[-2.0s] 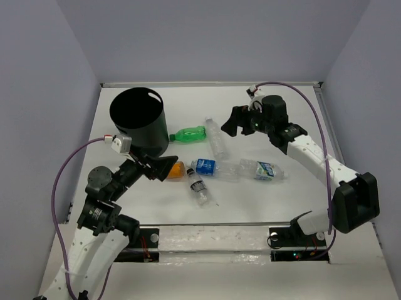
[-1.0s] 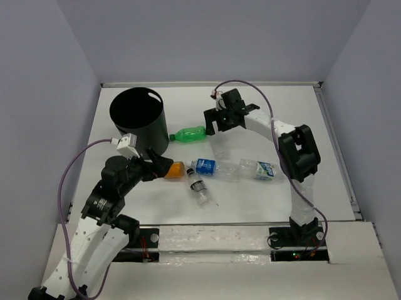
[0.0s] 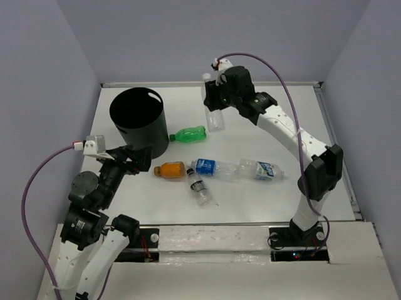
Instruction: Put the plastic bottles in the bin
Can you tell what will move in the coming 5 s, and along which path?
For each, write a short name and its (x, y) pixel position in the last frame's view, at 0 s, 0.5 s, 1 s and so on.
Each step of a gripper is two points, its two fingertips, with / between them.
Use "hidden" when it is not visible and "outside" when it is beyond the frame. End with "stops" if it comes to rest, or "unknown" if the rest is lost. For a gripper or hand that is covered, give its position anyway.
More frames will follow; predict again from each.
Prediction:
clear unlabelled bottle: (212, 104) (147, 69) (133, 95) hidden hidden hidden hidden hidden hidden hidden hidden
robot's left gripper: (133, 144)/(152, 144) (124, 146)/(143, 145) (126, 147)/(144, 147) (150, 139)/(167, 138) (182, 146)/(199, 137) (187, 129)/(199, 114) (193, 135)/(207, 122) (190, 108)/(209, 96) (144, 119)/(165, 122) (124, 143)/(145, 143) (115, 147)/(136, 145)
robot's right gripper: (203, 102)/(214, 97) (138, 68)/(148, 60) (125, 96)/(139, 84) (187, 95)/(199, 89) (225, 149)/(238, 146) (229, 152)/(241, 148) (231, 155)/(243, 149) (226, 160)/(237, 154) (199, 149)/(211, 135) (187, 139)/(194, 122) (185, 138)/(189, 129)

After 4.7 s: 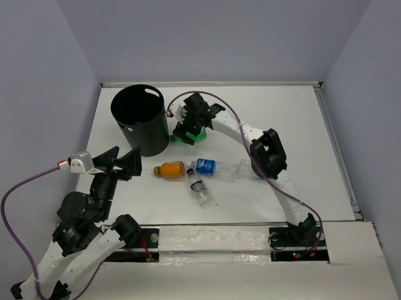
green bottle: (189, 134) (196, 133) (186, 103) (148, 89) (131, 109) (133, 121) (133, 121) (133, 121) hidden hidden (135, 121)
orange bottle: (170, 170) (170, 170) (170, 170) (170, 170) (170, 170) (170, 170) (170, 171) (166, 157) (157, 127) (137, 109) (134, 108)
robot's left gripper: (118, 146)/(139, 145) (114, 147)/(136, 145) (112, 148)/(134, 145) (108, 149)/(129, 144) (107, 149)/(128, 144) (107, 149)/(128, 143) (108, 149)/(129, 143) (108, 149)/(129, 143) (107, 149)/(128, 143) (126, 158)/(143, 153) (164, 171)/(180, 167)
robot's right gripper: (185, 142)/(191, 126) (189, 136)/(193, 127) (194, 112)/(202, 102) (133, 84)/(141, 74) (132, 102)/(143, 90) (165, 151)/(172, 133) (169, 178)/(174, 160) (167, 175)/(170, 163) (159, 136)/(165, 121) (124, 99)/(134, 87) (143, 105)/(158, 90)

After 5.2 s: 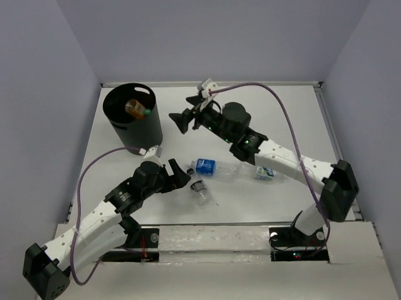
small clear bottle with black label: (198, 187) (198, 187) (196, 187) (184, 178) (157, 141) (127, 100) hidden hidden (123, 114) (123, 114) (121, 117)
clear bottle with blue label: (215, 169) (215, 169) (215, 169) (215, 169) (214, 172) (212, 175) (210, 174) (188, 140) (150, 98) (133, 94) (131, 103)
robot's left gripper: (172, 181)/(189, 176) (185, 184)/(202, 181) (188, 183)/(201, 180) (177, 177)/(188, 175) (136, 125)/(150, 120) (101, 93)/(115, 85) (103, 93)/(125, 81) (102, 106)/(125, 95) (106, 143)/(126, 134) (113, 148)/(132, 141) (110, 144)/(130, 137)
robot's right gripper: (170, 114)/(186, 100) (199, 153)/(214, 142) (206, 168)/(220, 158) (203, 172)/(217, 159) (198, 176)/(209, 160) (197, 179)/(206, 164) (194, 175)/(200, 165) (174, 140)/(182, 129) (135, 83)/(143, 72) (121, 84)/(129, 74) (127, 100)/(139, 84)

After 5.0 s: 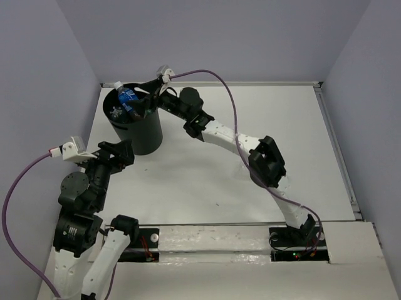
small clear bottle with black label: (121, 117) (121, 117) (121, 117) (121, 117) (121, 117) (121, 117) hidden hidden (123, 125) (123, 125) hidden
clear bottle with blue-green-white label: (262, 171) (262, 171) (262, 171) hidden hidden (195, 96) (143, 91) (130, 98) (141, 100) (140, 99) (143, 103)
robot's left gripper: (111, 145)/(130, 138) (157, 132)/(176, 133) (245, 153)/(259, 170) (274, 160)/(280, 181) (269, 162)/(272, 174) (232, 112)/(243, 124) (116, 60)/(134, 55) (120, 91)/(133, 84) (126, 101)/(146, 92) (124, 105)/(145, 95) (112, 102)/(133, 90)
robot's right gripper: (126, 100)/(138, 85) (204, 96)/(220, 90) (292, 102)/(306, 101) (293, 114)/(310, 113) (279, 120)/(295, 115) (277, 122)/(293, 117) (247, 128)/(261, 121) (238, 129)/(250, 121) (232, 132)/(243, 123) (228, 131)/(238, 123) (224, 133)/(237, 122)

